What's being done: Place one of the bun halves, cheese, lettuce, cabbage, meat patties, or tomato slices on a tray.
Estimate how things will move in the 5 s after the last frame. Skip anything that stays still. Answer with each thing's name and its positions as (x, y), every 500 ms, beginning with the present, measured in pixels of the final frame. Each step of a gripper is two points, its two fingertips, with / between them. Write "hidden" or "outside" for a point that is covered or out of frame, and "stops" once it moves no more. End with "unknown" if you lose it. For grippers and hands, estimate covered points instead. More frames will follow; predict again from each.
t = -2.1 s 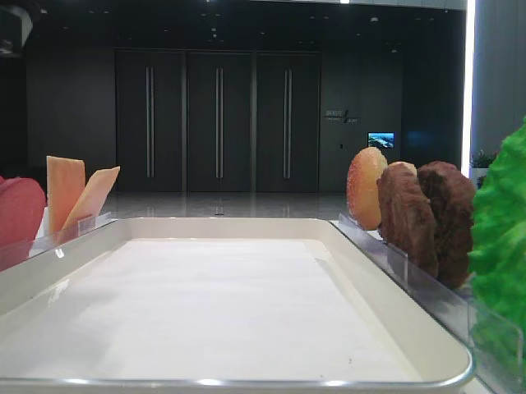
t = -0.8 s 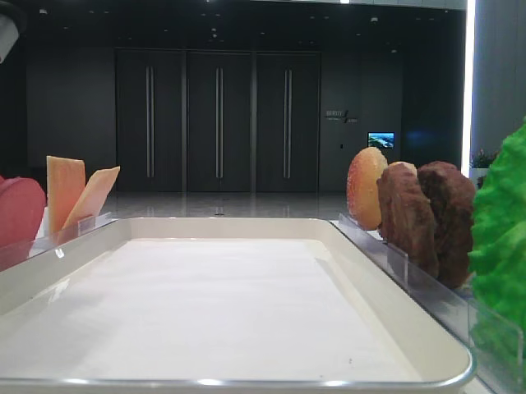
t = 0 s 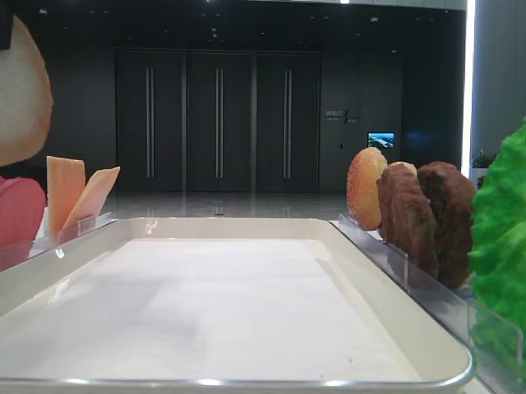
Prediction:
toasted bun half: (3, 89) (68, 112) (128, 143) (164, 193) (174, 229) (164, 258) (163, 263) (151, 275) (143, 293) (136, 311) (136, 314)
black gripper: (5, 48)/(0, 59) (65, 73)/(40, 91) (119, 106)/(80, 129) (151, 159)/(115, 184) (166, 182)/(124, 219) (181, 161)/(112, 246) (185, 155)/(107, 243) (159, 171)/(74, 245) outside outside outside

